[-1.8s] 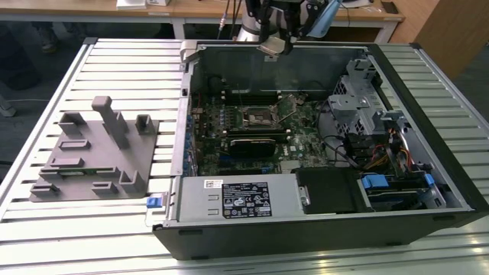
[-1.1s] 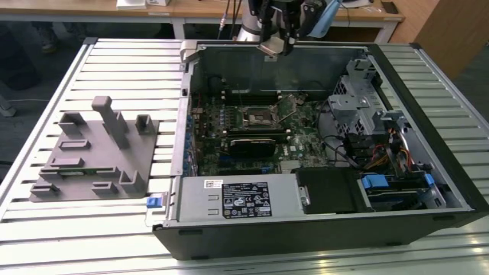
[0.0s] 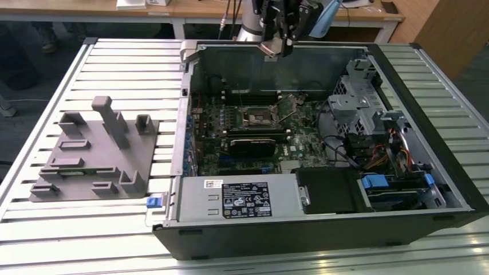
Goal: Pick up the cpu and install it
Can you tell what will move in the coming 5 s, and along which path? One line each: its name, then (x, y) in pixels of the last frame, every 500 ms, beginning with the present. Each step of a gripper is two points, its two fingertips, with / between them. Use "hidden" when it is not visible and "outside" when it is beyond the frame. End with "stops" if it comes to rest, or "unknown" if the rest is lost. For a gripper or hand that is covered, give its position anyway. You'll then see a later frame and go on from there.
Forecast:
gripper: (283, 62)/(267, 50) (282, 63)/(268, 50) (281, 64)/(269, 51) (280, 65)/(270, 51) (279, 66)/(271, 52) (278, 67)/(272, 53) (277, 69)/(274, 54) (276, 69)/(274, 55) (275, 70)/(275, 55) stops

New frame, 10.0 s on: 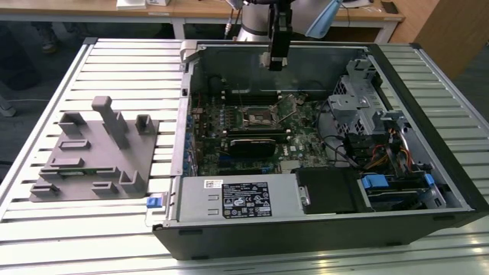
square silver CPU: (274, 60) (273, 62) (273, 64) (272, 65) (272, 67) (272, 68) (272, 69) (271, 70) (271, 71) (270, 73) (270, 75)
gripper: (273, 77)/(273, 62) (273, 79)/(272, 64) (273, 80)/(272, 65) (273, 82)/(271, 67) (274, 83)/(270, 68) (274, 84)/(270, 69) (274, 84)/(270, 70) (274, 85)/(269, 70) (274, 86)/(269, 71) (273, 88)/(269, 73) (273, 90)/(269, 76)

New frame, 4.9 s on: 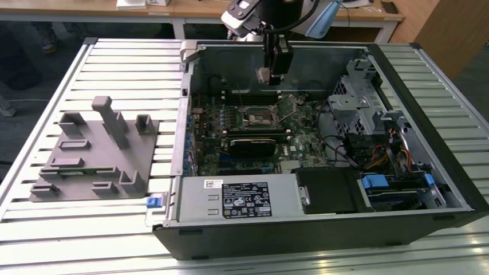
square silver CPU: (270, 75) (269, 77) (269, 78) (269, 80) (269, 82) (269, 83) (268, 85) (268, 87) (268, 88) stops
gripper: (273, 90)/(269, 75) (272, 92)/(268, 78) (272, 93)/(268, 79) (272, 95)/(268, 80) (272, 96)/(268, 82) (271, 97)/(267, 83) (271, 98)/(267, 84) (271, 99)/(267, 85) (271, 101)/(267, 87) (270, 104)/(267, 90) (270, 106)/(266, 91)

